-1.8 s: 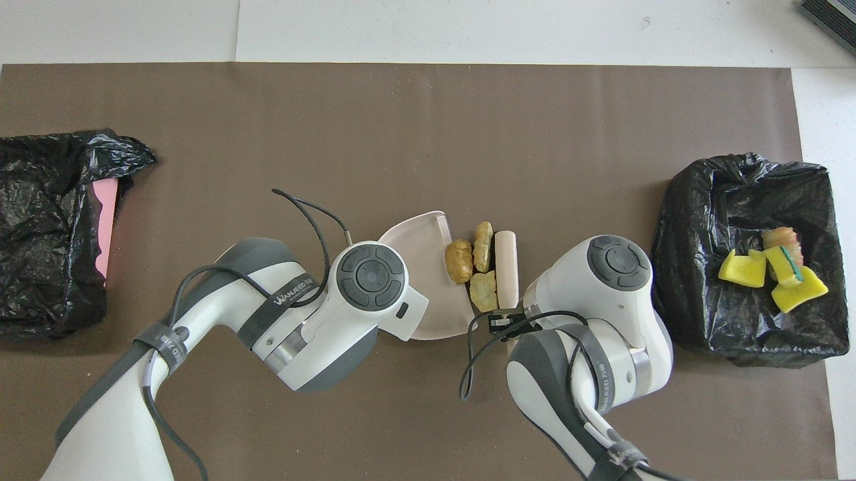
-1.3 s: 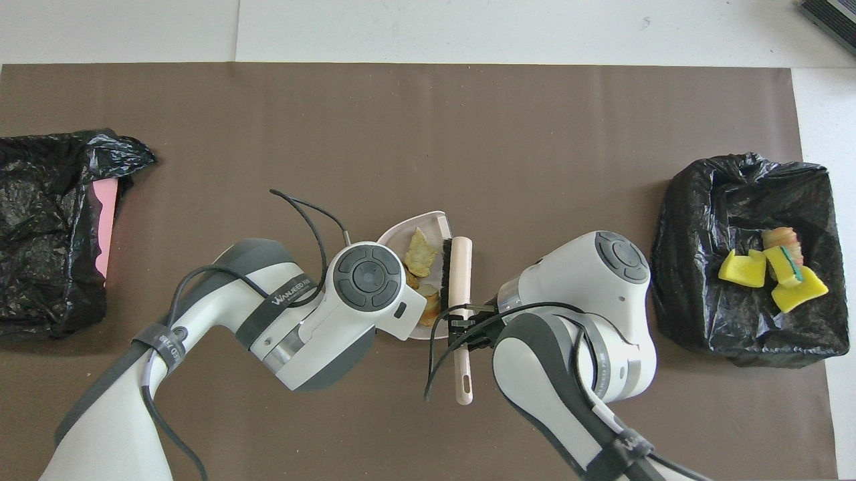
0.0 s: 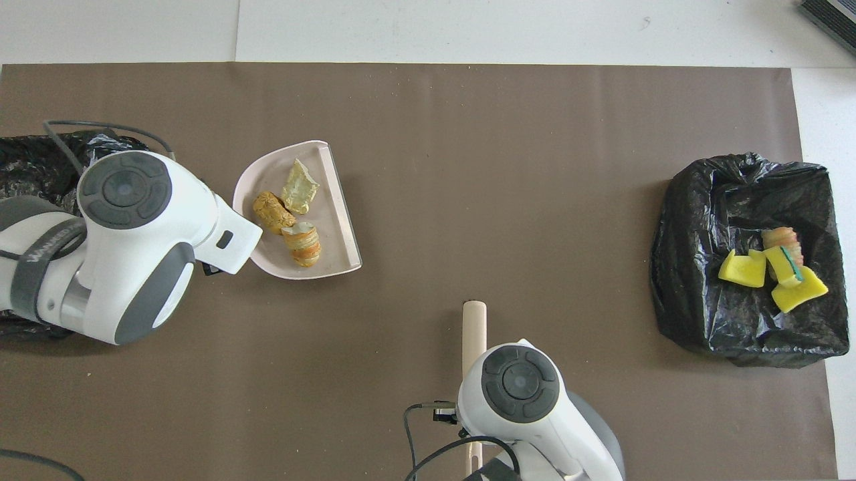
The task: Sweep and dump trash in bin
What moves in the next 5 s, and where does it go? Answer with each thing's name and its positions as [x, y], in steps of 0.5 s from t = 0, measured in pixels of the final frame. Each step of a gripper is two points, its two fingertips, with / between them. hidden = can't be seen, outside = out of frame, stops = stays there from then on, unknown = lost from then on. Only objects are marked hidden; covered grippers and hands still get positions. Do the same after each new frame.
beige dustpan: [285, 215] [161, 203] [61, 222] [0, 234] hidden hidden hidden [62, 211] [167, 202] [301, 198] [396, 203]
beige hand brush: [473, 382] [458, 397] [457, 404] stops
golden brown nugget: [273, 211] [149, 203] hidden hidden hidden [21, 259] [38, 249] hidden hidden [40, 250] [40, 250]
pale yellow food chunk: [300, 187] [180, 177] hidden hidden hidden [15, 306] stops
striped bread piece: [302, 243] [183, 238] hidden hidden hidden [0, 243] [3, 238] hidden hidden [4, 237] [4, 237]
robot's left gripper: [216, 241]/[211, 223] [79, 236]/[74, 217] outside outside outside outside outside outside [122, 257]/[106, 245] [295, 252]/[278, 248] [393, 257]/[376, 255]
robot's right gripper: [482, 420]/[467, 419] [463, 434]/[448, 433] [466, 443]/[452, 443] [469, 445]/[455, 446] [468, 443]/[454, 443] [474, 432]/[436, 432] [490, 382]/[436, 376] [519, 332]/[462, 325] [611, 274]/[549, 267] [665, 248]/[595, 244] [703, 238]/[627, 232]

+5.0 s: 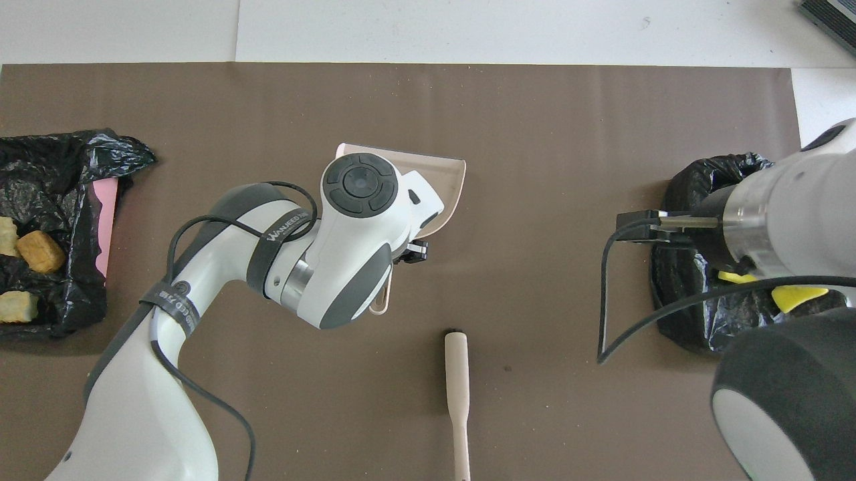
beige dustpan: [399, 203] [430, 203] [452, 203] stops
robot's left gripper: [395, 257]/[378, 255] [438, 236]/[422, 235] [455, 246]/[438, 245] [453, 247]/[437, 246] [459, 249]/[431, 248] [440, 222]/[385, 222] [310, 226]/[245, 221] [159, 251]/[78, 245] [54, 266]/outside [52, 264]/outside [39, 264]/outside
robot's right gripper: [707, 238]/[630, 231] [819, 236]/[736, 225] outside/[802, 233] outside/[792, 247] outside/[797, 238] outside/[798, 239] outside/[791, 252] outside/[791, 252] outside/[783, 252] stops

